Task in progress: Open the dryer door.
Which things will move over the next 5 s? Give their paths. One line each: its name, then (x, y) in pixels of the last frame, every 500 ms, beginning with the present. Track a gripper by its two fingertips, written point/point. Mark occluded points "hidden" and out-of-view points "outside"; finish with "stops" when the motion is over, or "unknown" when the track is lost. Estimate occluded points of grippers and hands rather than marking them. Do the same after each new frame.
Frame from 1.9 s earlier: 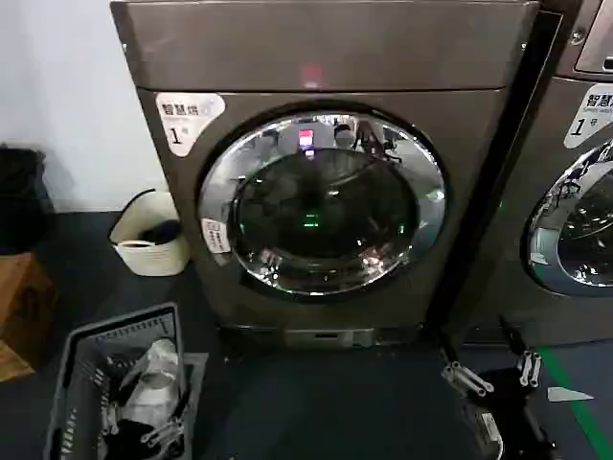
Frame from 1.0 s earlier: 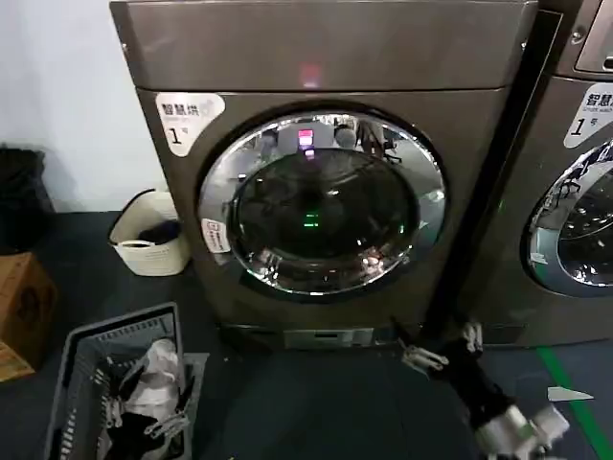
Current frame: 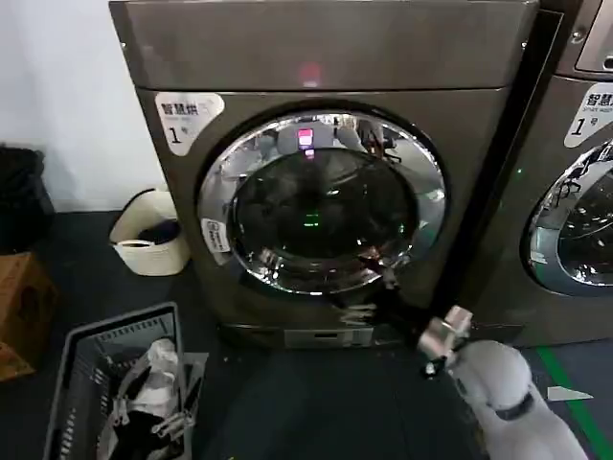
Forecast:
round glass dryer door with chrome rim: (322, 203) (322, 203) (322, 203) (322, 203) (321, 204) (320, 205) (318, 207) (318, 215) (318, 224) (320, 234) (323, 242)
left gripper: (150, 365)/(201, 377) (151, 364)/(202, 376) (151, 364)/(202, 375) (151, 364)/(202, 375) (151, 364)/(202, 375) (150, 364)/(201, 374) (150, 363)/(200, 374) (138, 357)/(190, 366) (125, 349)/(177, 356) (111, 313)/(159, 320) (110, 280)/(155, 288)
right gripper: (324, 293)/(358, 256) (276, 289)/(309, 252) (241, 281)/(271, 244) (218, 277)/(245, 239) (206, 282)/(233, 241) (200, 288)/(227, 245) (194, 294)/(222, 248) (201, 313)/(226, 261) (213, 335)/(231, 276) (227, 360)/(240, 298) (243, 380)/(249, 316)

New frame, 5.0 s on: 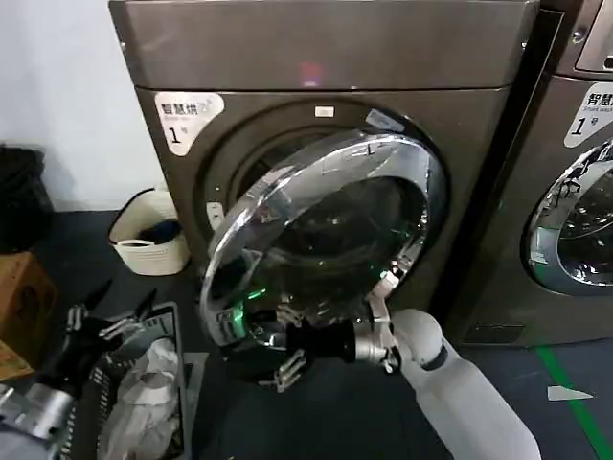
round glass dryer door with chrome rim: (323, 242) (329, 254) (335, 263) (336, 264) (340, 269) (353, 281) (377, 295) (400, 307) (417, 315) (449, 321) (484, 327)
left gripper: (110, 280)/(155, 288) (142, 262)/(184, 277) (181, 257)/(220, 275) (216, 260)/(250, 286) (251, 261)/(278, 298) (276, 272)/(302, 313) (293, 281)/(323, 321) (313, 291)/(344, 335) (338, 306)/(365, 360) (368, 320)/(392, 377) (399, 333)/(421, 391)
right gripper: (243, 380)/(249, 316) (260, 412)/(263, 343) (284, 429)/(277, 358) (308, 432)/(284, 363) (331, 421)/(315, 356) (361, 374)/(373, 315) (411, 344)/(435, 292) (443, 329)/(472, 282) outside outside outside

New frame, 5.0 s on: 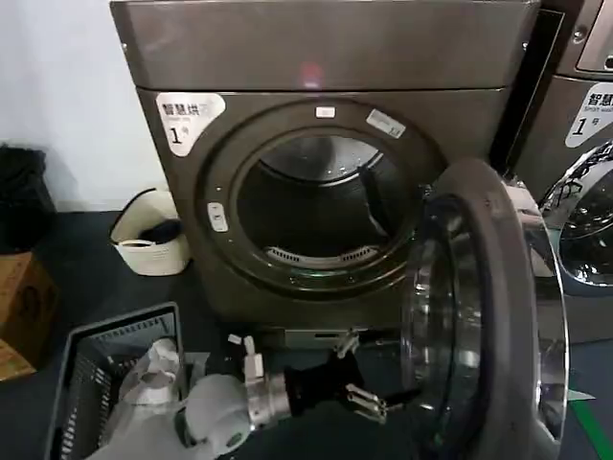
round glass dryer door with chrome rim: (484, 327) (499, 325) (514, 322) (530, 320) (539, 312) (549, 303) (558, 295) (561, 287) (563, 279) (564, 269) (564, 260)
left gripper: (399, 333)/(421, 391) (414, 329)/(440, 386) (428, 325)/(458, 381) (443, 321)/(476, 377) (466, 315)/(501, 369) (490, 308)/(525, 361) (514, 302)/(550, 353) (524, 299)/(559, 349) (530, 294)/(566, 343) (523, 286)/(560, 331) (514, 279)/(550, 323)

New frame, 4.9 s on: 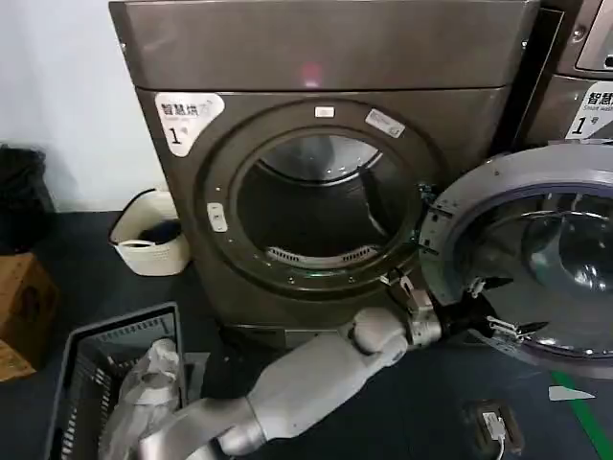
left gripper: (513, 280)/(550, 323) (515, 277)/(552, 321) (517, 275)/(554, 320) (499, 272)/(535, 318) (468, 268)/(502, 317) (434, 261)/(464, 311) (369, 274)/(399, 327) (319, 285)/(340, 339) (255, 307)/(273, 358) (191, 330)/(205, 377) (140, 342)/(150, 389)

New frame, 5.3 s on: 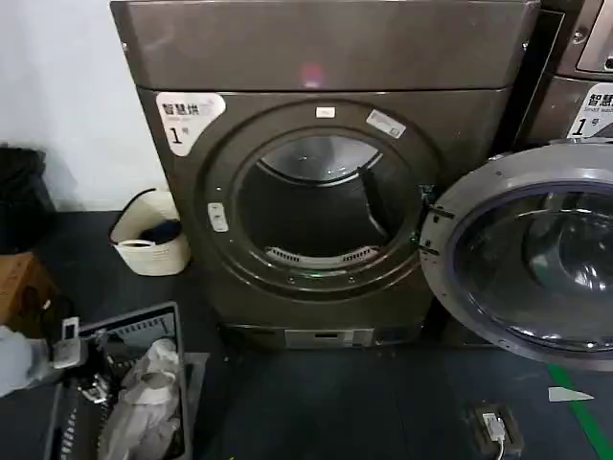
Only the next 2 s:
left gripper: (121, 341)/(127, 389) (100, 358)/(102, 407) (87, 369)/(86, 422) (84, 370)/(83, 421) (81, 371)/(80, 420)

